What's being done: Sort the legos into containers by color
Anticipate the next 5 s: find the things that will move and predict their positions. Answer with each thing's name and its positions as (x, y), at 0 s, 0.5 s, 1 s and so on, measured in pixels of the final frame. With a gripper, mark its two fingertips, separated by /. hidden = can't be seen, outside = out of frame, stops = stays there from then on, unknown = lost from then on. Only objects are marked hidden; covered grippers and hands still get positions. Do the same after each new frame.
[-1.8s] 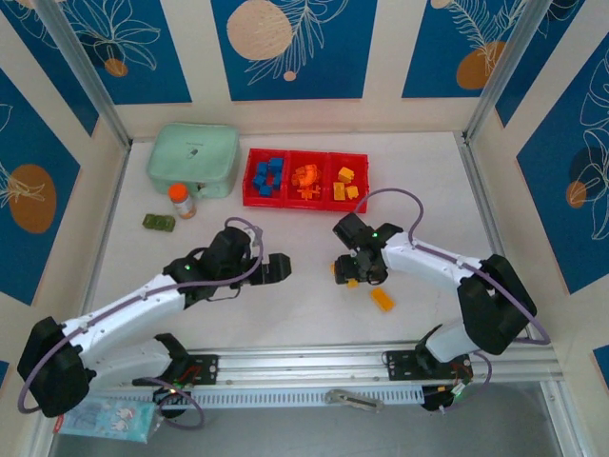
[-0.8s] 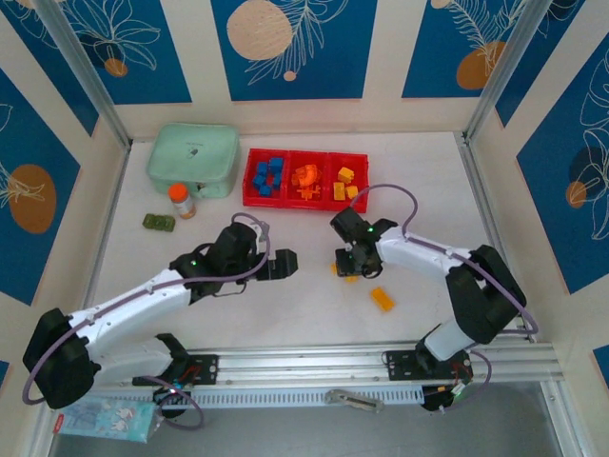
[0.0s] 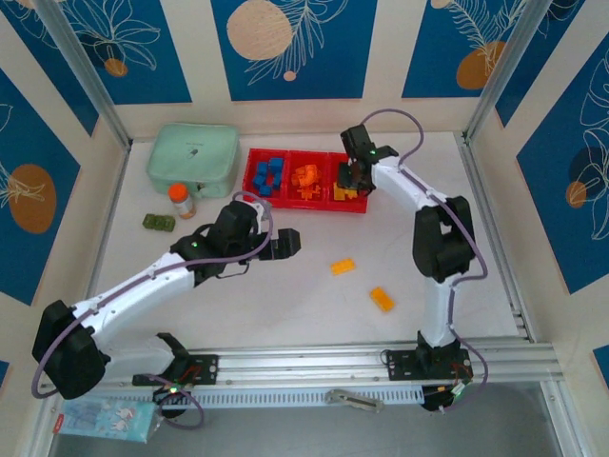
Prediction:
yellow lego brick: (382, 299) (382, 299) (382, 299) (381, 300) (375, 302) (365, 302) (358, 283) (348, 225) (346, 194) stops
robot's left gripper: (267, 243)/(296, 240) (268, 243)/(297, 241) (271, 257)/(299, 255) (283, 271)/(311, 271) (284, 271)/(312, 270) (284, 271)/(312, 271) (284, 271)/(313, 271) (279, 250)/(309, 250) (268, 240)/(298, 237) (269, 242)/(298, 239) (275, 257)/(304, 256)
robot's right gripper: (347, 182)/(358, 182) (345, 182)/(367, 184) (356, 232)/(384, 235) (362, 277)/(394, 283) (352, 294)/(383, 298) (357, 300)/(376, 302) (358, 296)/(368, 297) (348, 221)/(357, 222) (343, 178)/(355, 179) (343, 198)/(364, 199) (340, 252)/(366, 250)

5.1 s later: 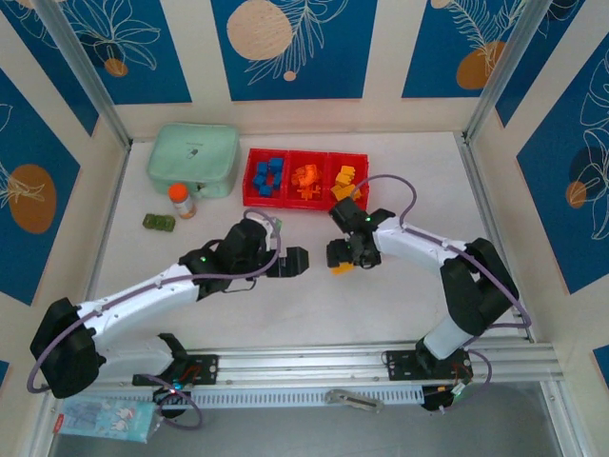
flat yellow lego brick: (343, 267) (343, 267) (342, 266) (341, 264) (342, 247) (342, 197) (343, 177) stops
robot's left gripper: (278, 260)/(306, 259) (276, 264)/(305, 262) (273, 263)/(302, 261) (272, 263)/(302, 262) (271, 260)/(301, 258) (260, 238)/(289, 233) (252, 235)/(281, 228) (247, 230)/(276, 223) (165, 231)/(200, 220) (166, 239)/(199, 235) (179, 218)/(212, 219)
robot's right gripper: (338, 261)/(365, 258) (336, 271)/(364, 268) (331, 268)/(357, 264) (334, 268)/(353, 264) (335, 250)/(354, 247) (337, 188)/(355, 188) (340, 168)/(361, 168) (346, 163)/(380, 166) (402, 209)/(438, 218) (391, 221)/(423, 224) (383, 214)/(413, 213)

